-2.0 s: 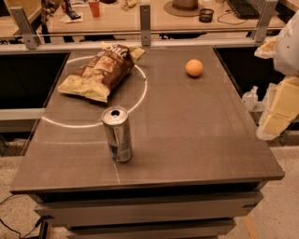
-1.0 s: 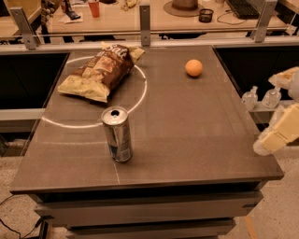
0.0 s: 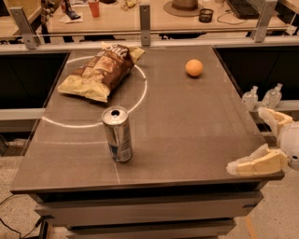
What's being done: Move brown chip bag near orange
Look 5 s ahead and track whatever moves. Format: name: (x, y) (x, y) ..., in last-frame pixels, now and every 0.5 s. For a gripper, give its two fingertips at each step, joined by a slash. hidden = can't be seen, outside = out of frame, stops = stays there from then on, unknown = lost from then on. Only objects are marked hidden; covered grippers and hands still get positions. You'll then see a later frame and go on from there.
robot gripper: (229, 169)/(259, 111) (245, 159)/(287, 114) (257, 144)/(297, 105) (255, 144)/(297, 106) (240, 148)/(293, 113) (204, 161)/(264, 115) (169, 169)/(238, 119) (153, 163)/(227, 118) (152, 160)/(227, 116) (145, 147)/(219, 106) (143, 133)/(214, 94)

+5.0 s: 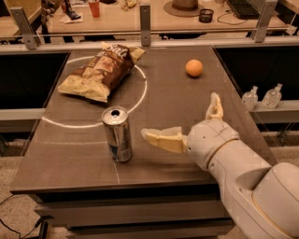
robot gripper: (143, 133)/(214, 94) (134, 127)/(202, 91) (125, 120)/(190, 89) (116, 113)/(178, 85) (108, 106)/(169, 79) (100, 103)/(159, 74) (93, 103)/(149, 73) (88, 104)/(142, 73) (81, 104)/(134, 70) (80, 103)/(128, 71) (78, 102)/(121, 71)

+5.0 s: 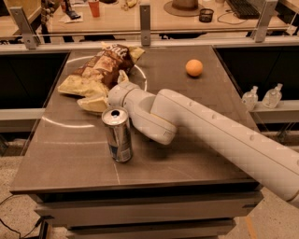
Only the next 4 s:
brown chip bag: (101, 72) (97, 71) (96, 69) (101, 68) (107, 68) (120, 67) (135, 65) (145, 64) (155, 62)
robot gripper: (78, 102)/(121, 71) (85, 93)/(111, 74) (91, 86)/(106, 74) (105, 80)/(112, 74) (117, 79)/(121, 75) (133, 80)/(137, 76) (149, 78)/(153, 74) (158, 76)/(162, 72) (167, 74)/(171, 70)

